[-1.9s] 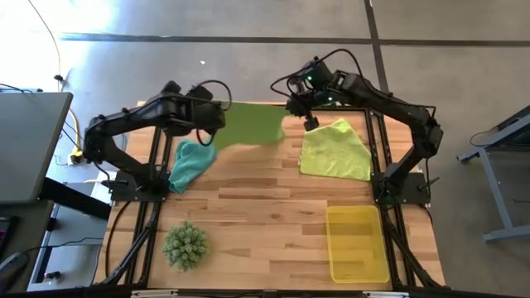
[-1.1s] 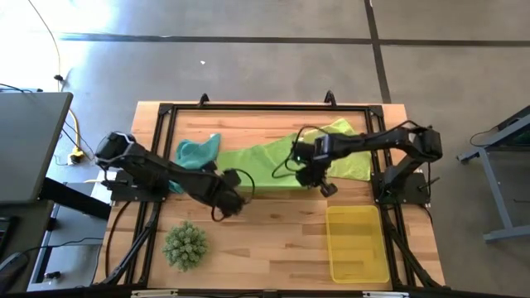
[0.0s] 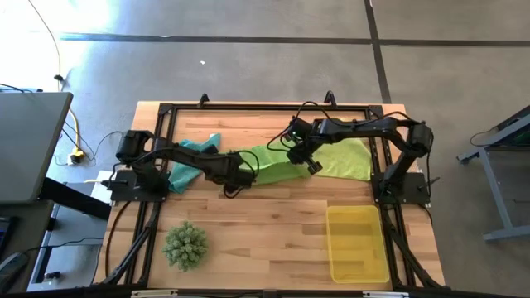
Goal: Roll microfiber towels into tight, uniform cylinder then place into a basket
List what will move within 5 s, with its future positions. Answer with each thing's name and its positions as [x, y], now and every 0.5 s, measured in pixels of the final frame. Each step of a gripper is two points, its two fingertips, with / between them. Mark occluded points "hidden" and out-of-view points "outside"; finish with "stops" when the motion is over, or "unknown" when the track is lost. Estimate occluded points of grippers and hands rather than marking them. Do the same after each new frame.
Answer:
green microfiber towel: [262, 165] [262, 164] [261, 163] [260, 163] [260, 162] [259, 162] [259, 162] [260, 161] [260, 162] [259, 165] [256, 175]
robot's left gripper: [222, 164]/[222, 164] [222, 156]/[222, 156] [221, 154]/[222, 154] [221, 151]/[221, 152] [217, 150]/[217, 151] [218, 150]/[218, 150] [218, 150]/[219, 150] [216, 144]/[220, 148] [217, 155]/[220, 158] [220, 167]/[223, 171] [221, 200]/[225, 203]
robot's right gripper: [292, 162]/[292, 162] [293, 153]/[293, 153] [287, 150]/[287, 150] [285, 146]/[285, 146] [281, 143]/[281, 143] [282, 144]/[282, 144] [283, 144]/[282, 143] [291, 135]/[289, 128] [295, 150]/[295, 143] [296, 157]/[296, 150] [290, 158]/[290, 151]

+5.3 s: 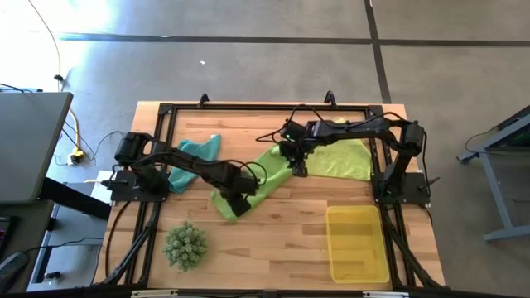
robot's left gripper: [232, 195]/[235, 199] [228, 191]/[230, 196] [229, 210]/[231, 213] [241, 202]/[242, 207] [239, 202]/[241, 206] [238, 205]/[240, 209] [239, 209]/[240, 213] [240, 209]/[241, 213] [243, 210]/[244, 214] [248, 207]/[249, 212] [247, 213]/[247, 217]
robot's right gripper: [287, 167]/[287, 161] [287, 166]/[287, 160] [287, 156]/[287, 150] [278, 153]/[278, 146] [276, 155]/[276, 148] [277, 152]/[278, 145] [270, 147]/[271, 141] [266, 154]/[268, 148] [269, 145]/[271, 139] [274, 163]/[276, 157] [276, 155]/[278, 148]

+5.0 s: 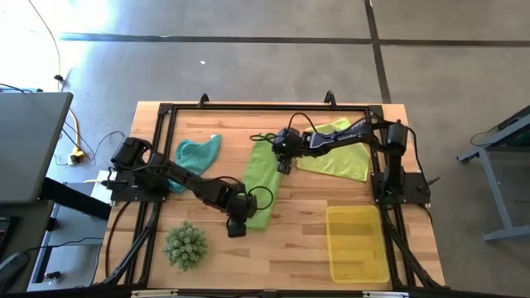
green microfiber towel: [260, 181] [261, 179] [262, 176] [263, 172] [265, 166] stops
robot's left gripper: [247, 213]/[247, 217] [249, 207]/[249, 212] [246, 200]/[246, 205] [246, 208]/[246, 213] [248, 205]/[247, 210] [250, 199]/[247, 205] [249, 202]/[242, 209] [253, 203]/[248, 210] stops
robot's right gripper: [276, 155]/[278, 148] [275, 152]/[276, 145] [274, 172]/[275, 165] [277, 160]/[278, 154] [282, 178]/[281, 170] [297, 196]/[295, 189] [288, 195]/[285, 188] [288, 205]/[284, 199] [290, 208]/[286, 201] [284, 209]/[279, 203] [283, 214]/[277, 207]

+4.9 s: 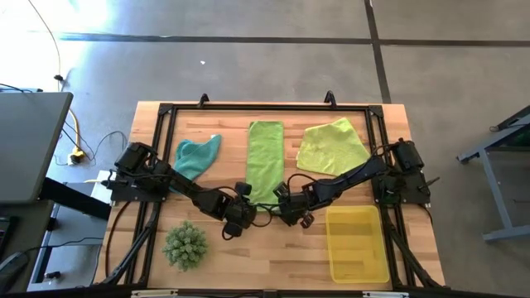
green microfiber towel: [265, 166] [265, 169] [264, 172] [262, 177] [262, 179] [262, 178] stops
robot's left gripper: [251, 206]/[250, 209] [250, 208]/[250, 212] [252, 216]/[252, 220] [257, 220]/[257, 224] [255, 224]/[253, 230] [255, 219]/[254, 228] [253, 225]/[253, 226] [253, 219]/[253, 220] [253, 219]/[253, 220] [251, 211]/[251, 212] [250, 210]/[251, 211]
robot's right gripper: [284, 213]/[278, 206] [283, 213]/[280, 208] [283, 211]/[283, 211] [283, 217]/[283, 217] [282, 216]/[282, 216] [282, 216]/[282, 216] [283, 218]/[283, 218] [282, 210]/[282, 210] [283, 209]/[283, 209] [282, 208]/[282, 208] [286, 208]/[284, 203]

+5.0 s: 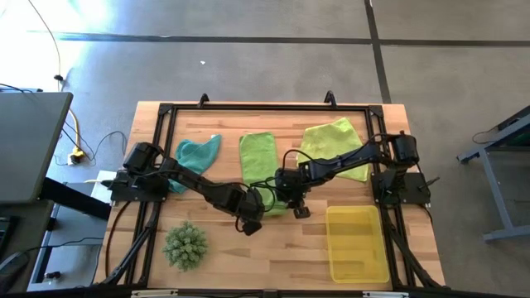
robot's left gripper: [250, 210]/[251, 211] [250, 209]/[251, 211] [249, 209]/[250, 212] [249, 210]/[251, 212] [249, 210]/[251, 212] [249, 211]/[250, 214] [248, 214]/[249, 217] [253, 220]/[253, 223] [254, 215]/[254, 224] [250, 211]/[251, 219] [251, 223]/[251, 224]
robot's right gripper: [286, 208]/[284, 203] [288, 211]/[286, 206] [282, 218]/[280, 213] [283, 219]/[280, 213] [283, 220]/[279, 212] [281, 218]/[278, 209] [281, 217]/[278, 210] [281, 217]/[278, 210] [281, 217]/[278, 210] [281, 217]/[278, 210] [280, 217]/[280, 217]

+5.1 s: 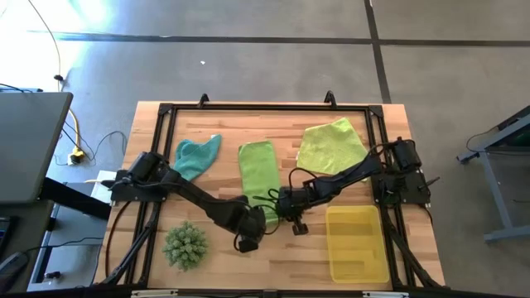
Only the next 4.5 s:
robot's left gripper: [252, 225]/[252, 225] [250, 214]/[250, 214] [250, 212]/[250, 212] [250, 212]/[250, 212] [251, 212]/[251, 212] [250, 214]/[250, 214] [250, 217]/[250, 217] stops
robot's right gripper: [281, 219]/[281, 219] [280, 209]/[280, 209] [284, 204]/[283, 198] [284, 217]/[281, 210] [280, 214]/[278, 206] [283, 209]/[281, 201] [285, 219]/[285, 218] [286, 214]/[286, 214] [296, 216]/[294, 210] [288, 223]/[284, 216]

